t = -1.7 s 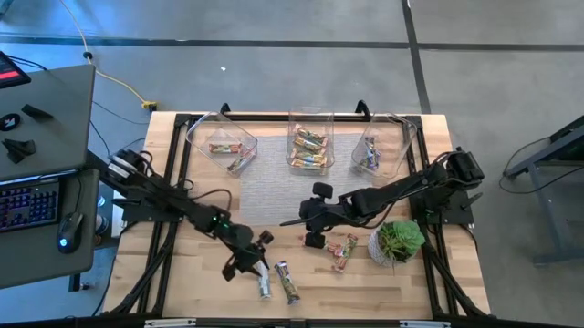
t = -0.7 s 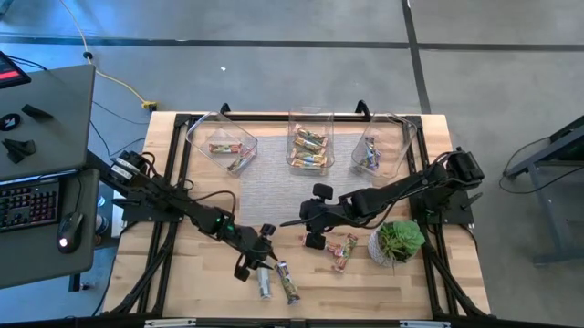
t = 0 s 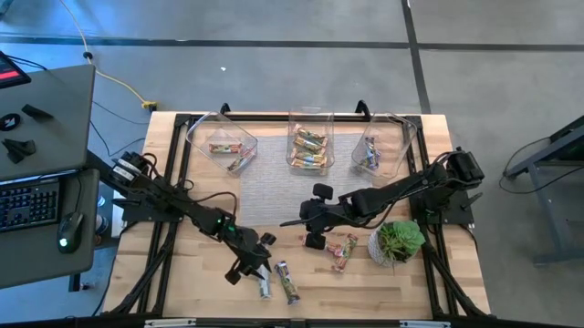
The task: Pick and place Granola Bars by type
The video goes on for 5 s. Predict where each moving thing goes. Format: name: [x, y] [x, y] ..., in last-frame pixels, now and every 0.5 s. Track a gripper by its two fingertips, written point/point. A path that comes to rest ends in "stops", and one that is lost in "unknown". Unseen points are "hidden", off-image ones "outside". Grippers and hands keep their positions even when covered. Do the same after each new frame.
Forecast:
silver granola bar: [263, 279] [263, 279] [263, 278] [262, 276] [264, 273] [281, 213] [299, 159] [308, 140] [310, 147] stops
robot's left gripper: [270, 273]/[264, 279] [267, 277]/[256, 286] [269, 276]/[258, 284] [269, 274]/[259, 282] [269, 272]/[265, 277] [283, 226]/[281, 231] [304, 146]/[305, 151] [315, 134]/[316, 140] [316, 131]/[318, 142] [296, 120]/[298, 132] [265, 130]/[266, 142]
robot's right gripper: [299, 221]/[300, 213] [299, 221]/[300, 213] [299, 221]/[300, 213] [299, 221]/[300, 213] [299, 213]/[302, 205] [309, 224]/[312, 217] [322, 232]/[325, 224] [320, 225]/[324, 218] [320, 224]/[324, 217] [313, 236]/[315, 228] [314, 248]/[315, 240]

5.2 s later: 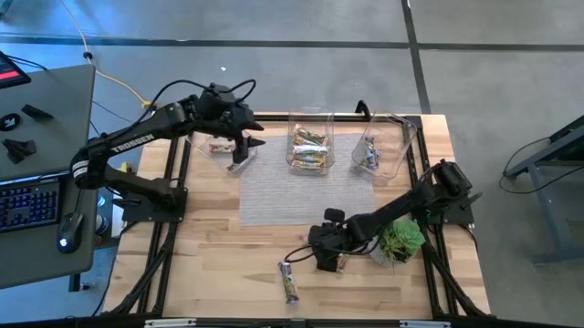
red granola bar: [321, 245] [321, 245] [321, 245] [321, 245] [321, 245] [321, 245] [321, 244] [307, 225] [282, 195] [259, 166] [240, 140]
robot's left gripper: [263, 130]/[264, 142] [262, 130]/[263, 142] [260, 130]/[261, 142] [259, 130]/[261, 142] [258, 131]/[260, 144] [258, 131]/[260, 144] [258, 131]/[260, 144] [256, 131]/[259, 143] [230, 127]/[233, 140] [216, 133]/[220, 145] [214, 121]/[220, 132]
robot's right gripper: [317, 245]/[318, 237] [318, 247]/[319, 240] [317, 249]/[318, 241] [317, 247]/[318, 239] [313, 240]/[313, 233] [312, 243]/[312, 235] [316, 250]/[317, 237] [315, 248]/[316, 238] [297, 230]/[298, 224] [249, 155]/[251, 148] [232, 137]/[235, 132]

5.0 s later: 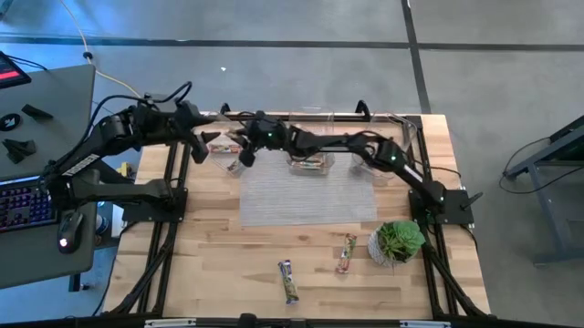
red granola bar: [240, 140] [233, 141] [227, 141] stops
red granola bar: [346, 253] [346, 253] [346, 253] [346, 253] [346, 253] hidden hidden hidden [325, 272] [313, 275] [313, 275]
robot's right gripper: [232, 137]/[235, 132] [232, 136]/[235, 130] [228, 146]/[230, 136] [280, 200]/[282, 189] [335, 254]/[336, 243] [358, 248]/[353, 239] [350, 251]/[343, 243] [342, 253]/[339, 244] [335, 264]/[335, 257] [317, 260]/[316, 256] [311, 281]/[307, 271]

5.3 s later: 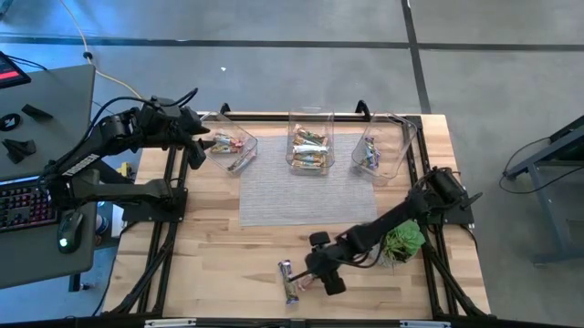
red granola bar: [313, 275] [314, 276] [314, 278] [279, 200] [245, 127] [237, 132] [234, 129] [230, 132] [229, 141] [230, 149] [231, 155]
robot's left gripper: [209, 131]/[215, 142] [209, 131]/[215, 142] [209, 131]/[215, 142] [208, 128]/[214, 139] [201, 116]/[210, 126] [198, 115]/[207, 125] [199, 119]/[208, 129] stops
robot's right gripper: [314, 278]/[311, 266] [319, 281]/[314, 271] [315, 281]/[314, 280] [274, 205]/[273, 201] [243, 128]/[245, 125] [237, 137]/[239, 134] [234, 130]/[235, 127] [232, 134]/[233, 131] [231, 138]/[233, 135] [223, 142]/[226, 136] [240, 181]/[240, 173]

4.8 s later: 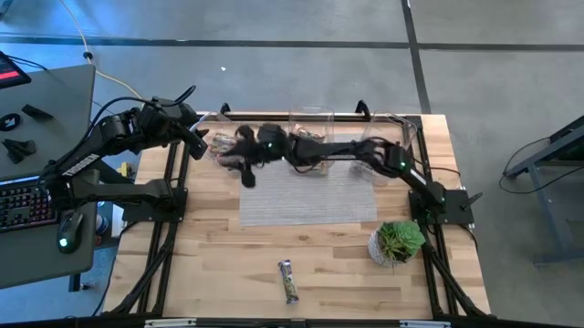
purple granola bar: [288, 282] [288, 282] [288, 280] [288, 279] [289, 273] [293, 260] [294, 253] stops
robot's right gripper: [220, 163]/[220, 156] [268, 216]/[266, 208] [280, 260]/[276, 253] [289, 287]/[283, 281] [289, 266]/[284, 260] [297, 258]/[295, 251] [298, 248]/[296, 241] [285, 251]/[282, 245] [285, 253]/[281, 246] [296, 266]/[290, 257] [294, 262]/[284, 249]

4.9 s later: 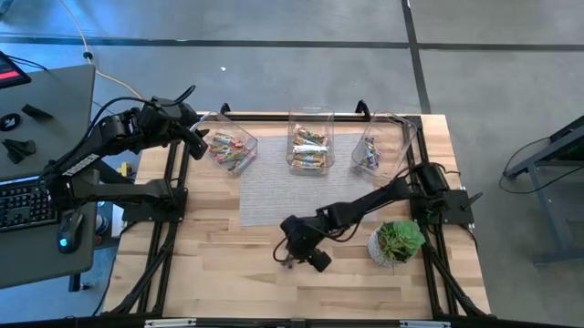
purple granola bar: [294, 251] [294, 251] [294, 251] [293, 246] [305, 219] [352, 164] [377, 147] [377, 146] [373, 152] stops
robot's left gripper: [199, 120]/[208, 129] [199, 120]/[208, 129] [199, 120]/[208, 129] [199, 120]/[208, 129] [199, 120]/[208, 129] [200, 118]/[209, 128] [200, 118]/[209, 128] [200, 119]/[209, 128] [200, 119]/[209, 128] [200, 123]/[208, 133] [188, 132]/[195, 141]
robot's right gripper: [297, 264]/[287, 251] [293, 261]/[283, 249] [297, 257]/[289, 248] [292, 252]/[288, 247] [296, 227]/[294, 221] [354, 160]/[357, 154] [376, 147]/[380, 145] [378, 142]/[386, 139] [367, 149]/[375, 144] [353, 128]/[356, 123] [368, 145]/[371, 138]

